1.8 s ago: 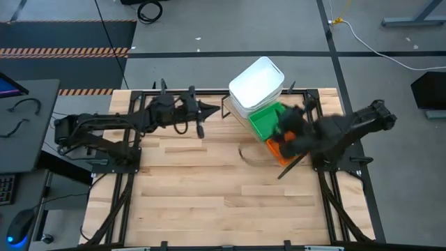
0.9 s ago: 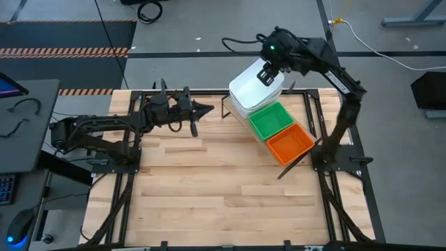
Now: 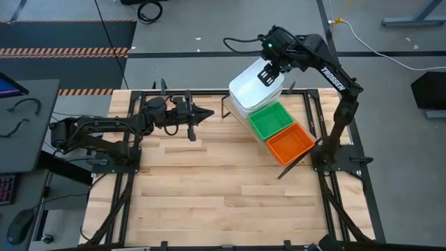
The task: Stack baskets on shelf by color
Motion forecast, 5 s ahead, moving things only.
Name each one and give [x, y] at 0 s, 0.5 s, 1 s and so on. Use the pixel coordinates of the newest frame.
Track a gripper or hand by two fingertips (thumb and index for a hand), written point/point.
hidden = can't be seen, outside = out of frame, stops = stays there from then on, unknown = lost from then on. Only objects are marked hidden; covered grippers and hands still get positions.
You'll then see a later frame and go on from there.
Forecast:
stack of white baskets: [256, 86] [256, 86] [256, 87] [256, 88] [255, 90] [254, 93] [252, 93] stops
robot's right gripper: [268, 70]/[275, 64] [272, 71]/[277, 65] [274, 69]/[274, 68] [273, 69]/[273, 69] [271, 74]/[272, 73] [266, 78]/[270, 76] [264, 77]/[267, 74] [266, 79]/[269, 77] [268, 83]/[268, 83] [266, 81]/[267, 80] [266, 79]/[269, 77]

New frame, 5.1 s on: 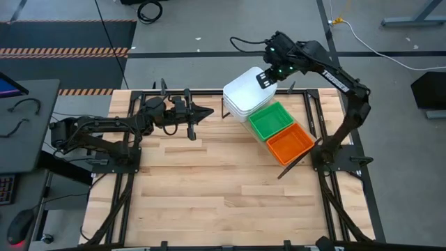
robot's right gripper: [266, 79]/[269, 77] [267, 90]/[270, 87] [265, 124]/[267, 121] [261, 132]/[263, 129] [255, 126]/[257, 123] [255, 131]/[259, 127] [253, 131]/[256, 128] [253, 132]/[255, 130] [253, 132]/[255, 130] [252, 134]/[256, 129] [250, 131]/[256, 123]

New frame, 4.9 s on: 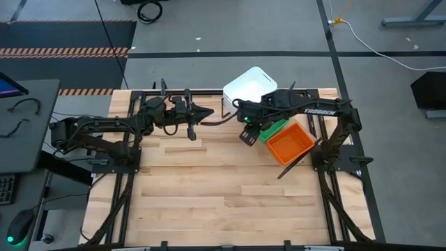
robot's right gripper: [249, 132]/[255, 124] [255, 138]/[262, 131] [261, 160]/[269, 154] [271, 159]/[279, 153] [275, 159]/[282, 153] [279, 163]/[286, 157] [282, 166]/[286, 161] [283, 167]/[286, 163] [282, 164]/[285, 161] [281, 163]/[285, 160] [277, 160]/[280, 157]

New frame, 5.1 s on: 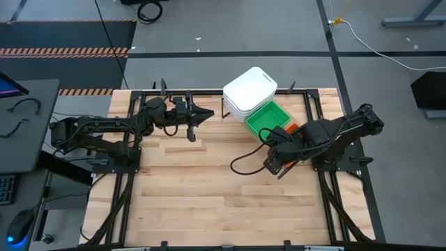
robot's left gripper: [214, 112]/[214, 113] [212, 119]/[212, 119] [189, 118]/[189, 118] [177, 124]/[177, 124] [176, 126]/[176, 126] [176, 128]/[176, 128] [179, 132]/[179, 132] stops
robot's right gripper: [274, 156]/[277, 152] [251, 140]/[252, 136] [272, 124]/[272, 123] [285, 129]/[285, 128] [283, 133]/[283, 132] [289, 134]/[289, 134] [290, 140]/[290, 140] [290, 148]/[290, 148] stops

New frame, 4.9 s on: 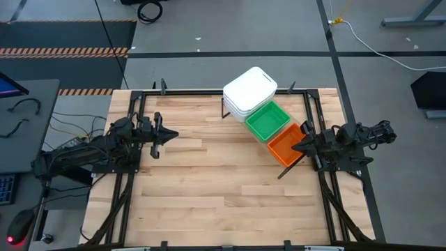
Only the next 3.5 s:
human hand: outside [29, 235]/[13, 219] [29, 239]/[14, 217] [29, 241]/[18, 216] outside outside [3, 237]/[19, 218] [3, 237]/[19, 218]

